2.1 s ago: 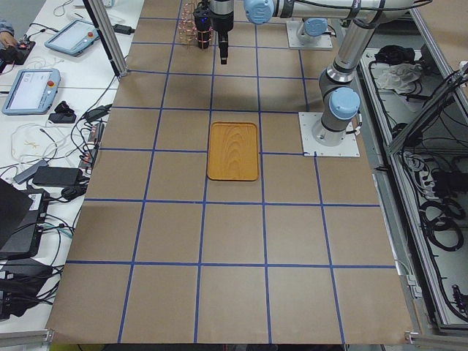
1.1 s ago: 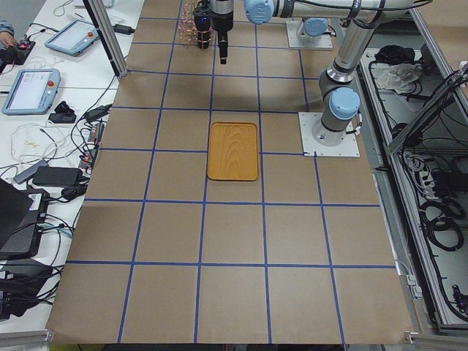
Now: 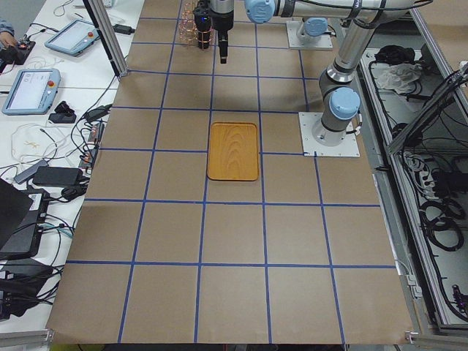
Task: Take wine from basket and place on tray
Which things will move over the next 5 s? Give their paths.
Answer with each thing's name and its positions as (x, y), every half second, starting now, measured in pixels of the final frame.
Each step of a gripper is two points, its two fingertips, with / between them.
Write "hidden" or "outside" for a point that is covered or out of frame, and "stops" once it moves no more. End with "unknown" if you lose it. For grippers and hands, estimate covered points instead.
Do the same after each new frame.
dark wine bottle: hidden hidden hidden (230, 10) (228, 24) (232, 42) (237, 60) (243, 78) (242, 81) stops
left gripper: (223, 64)/(223, 59) (222, 65)/(222, 61) (221, 67)/(221, 63) (220, 69)/(220, 64) (220, 72)/(220, 67) (221, 73)/(221, 69) (223, 74)/(223, 69) (224, 75)/(224, 70) (226, 75)/(226, 70) (234, 72)/(234, 67) (242, 64)/(243, 59)

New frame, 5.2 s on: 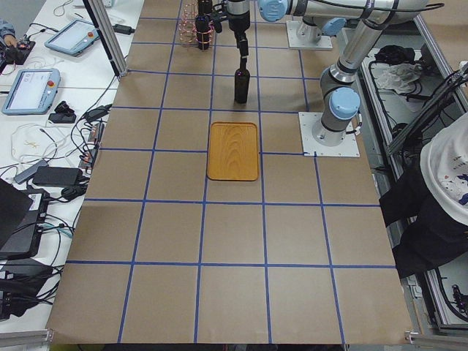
dark wine bottle: (241, 83) (241, 83) (241, 83) (241, 83) (241, 83) (239, 97) (237, 111) (237, 121) (239, 128) (240, 133) (239, 134)
left gripper: (244, 58)/(244, 53) (246, 63)/(247, 58) (242, 68)/(242, 63) (242, 67)/(242, 63) (242, 67)/(242, 64) (240, 80)/(240, 77) (238, 94)/(238, 91) (237, 104)/(237, 101) (238, 112)/(238, 109) (238, 118)/(238, 114) (235, 119)/(235, 114)

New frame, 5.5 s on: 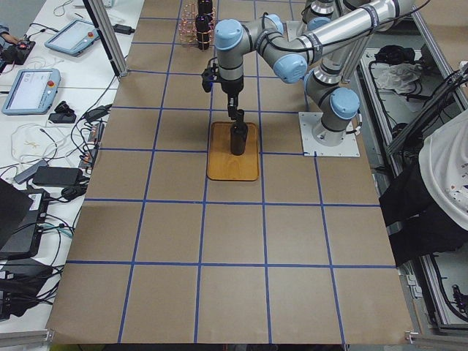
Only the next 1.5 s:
left gripper: (233, 119)/(233, 113) (226, 94)/(226, 89) (219, 69)/(219, 65) (215, 56)/(215, 52)

